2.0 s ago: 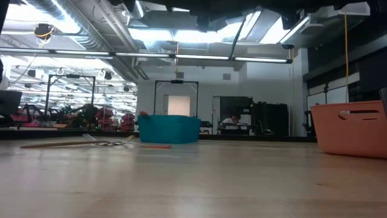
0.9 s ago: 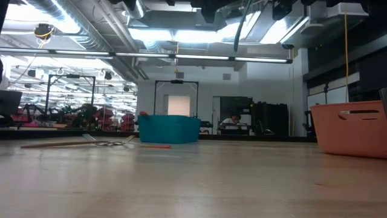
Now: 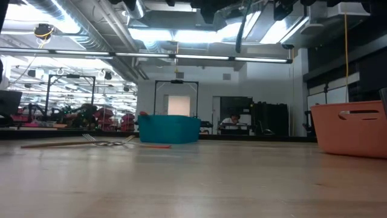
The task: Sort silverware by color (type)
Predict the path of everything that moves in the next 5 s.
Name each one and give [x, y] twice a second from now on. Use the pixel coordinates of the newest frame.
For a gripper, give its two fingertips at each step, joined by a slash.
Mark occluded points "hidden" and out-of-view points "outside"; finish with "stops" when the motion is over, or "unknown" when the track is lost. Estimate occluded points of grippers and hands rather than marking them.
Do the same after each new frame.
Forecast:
teal-handled utensil: [247, 13] [259, 8] [304, 7] hidden hidden hidden hidden hidden hidden hidden hidden
robot's left gripper: outside outside [252, 17]/[253, 12] [247, 28]/[248, 23] [247, 28]/[248, 23] [247, 28]/[248, 23] [242, 39]/[242, 34] [238, 48]/[239, 43] [233, 53]/[234, 49] [174, 67]/[174, 65] [103, 94]/[104, 94]
robot's right gripper: outside outside outside outside outside outside outside outside outside outside outside/[384, 39]

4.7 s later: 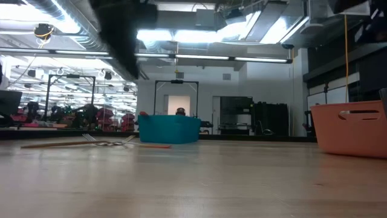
golden-brown fork: [79, 143] [79, 143] [79, 143] [79, 143] [96, 130] [138, 96] [174, 67] stops
robot's left gripper: [138, 78]/[138, 76] [85, 117]/[85, 117] [67, 144]/[68, 145] [70, 144]/[71, 145] [80, 137]/[80, 137] [134, 95]/[135, 94] [168, 69]/[168, 68] [168, 69]/[168, 68] [167, 69]/[167, 68] stops
robot's right gripper: outside [371, 21]/[359, 31] [359, 22]/[349, 31] [356, 18]/[346, 28] [322, 26]/[316, 32] [271, 1]/[265, 4] [211, 18]/[208, 17] [190, 59]/[187, 55] [182, 61]/[179, 56] [184, 68]/[181, 62] [183, 69]/[181, 67]

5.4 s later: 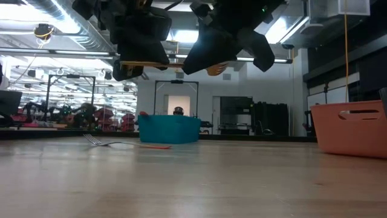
golden-brown fork: [175, 65] [198, 64] [221, 63] [287, 48] [328, 61] [340, 86] [349, 107] [349, 109] [346, 118] stops
robot's left gripper: [165, 67]/[166, 65] [165, 70]/[167, 62] [163, 72]/[166, 63] [163, 76]/[166, 68] [162, 77]/[165, 69] [163, 78]/[166, 70] [164, 78]/[167, 71] [164, 79]/[167, 71] [165, 79]/[167, 72] [138, 104]/[136, 103] [130, 113]/[127, 114]
robot's right gripper: [183, 69]/[183, 69] [183, 69]/[183, 69] [230, 67]/[230, 67] [293, 44]/[293, 44] [335, 63]/[335, 63] [354, 99]/[354, 99] [364, 114]/[364, 114] [362, 113]/[360, 113] stops

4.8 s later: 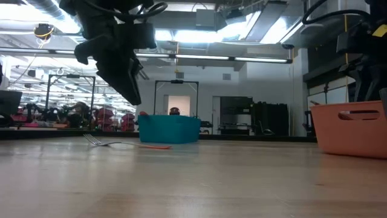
silver fork with orange handle: [128, 144] [128, 144] [128, 144] [134, 138] [145, 130] [167, 110] [180, 79] [174, 90] [168, 104] [167, 107] hidden
robot's left gripper: [138, 104]/[136, 104] [121, 131]/[119, 133] [116, 143]/[113, 145] [111, 146]/[109, 147] [116, 145]/[115, 145] [155, 116]/[155, 116] [183, 75]/[183, 75] [173, 90]/[174, 89] [169, 108]/[170, 107] [168, 108]/[169, 108] [166, 112]/[167, 111]

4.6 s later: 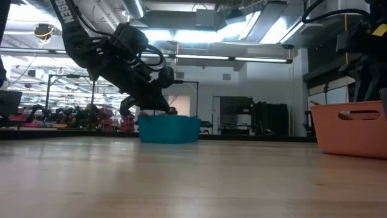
robot's left gripper: [168, 108]/[169, 108] [165, 112]/[167, 111] [164, 113]/[168, 110] [174, 104]/[178, 101] [189, 56]/[190, 55] [161, 21]/[161, 21] [115, 3]/[115, 3] [99, 30]/[99, 30] [95, 48]/[95, 48] [94, 46]/[94, 46] [92, 44]/[92, 44]
robot's right gripper: [364, 113]/[357, 112] [364, 113]/[357, 112] [364, 113]/[357, 112] [362, 112]/[355, 111] [336, 61]/[330, 64] outside outside outside [330, 13]/[325, 18] [335, 20]/[330, 25] [341, 10]/[336, 17]

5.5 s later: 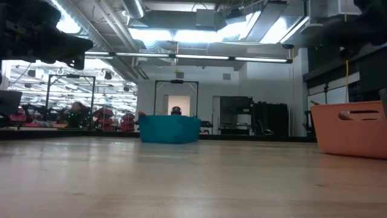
robot's left gripper: [92, 44]/[92, 44] [92, 44]/[92, 44] [95, 47]/[95, 47] [95, 48]/[95, 48] stops
robot's right gripper: [331, 32]/[326, 38] [326, 47]/[320, 52] [324, 51]/[319, 55] [323, 56]/[317, 60] [323, 59]/[317, 62] [323, 59]/[317, 62] [323, 59]/[317, 62] [323, 59]/[317, 62] [323, 59]/[317, 62] [323, 59]/[317, 62] [322, 63]/[316, 66]

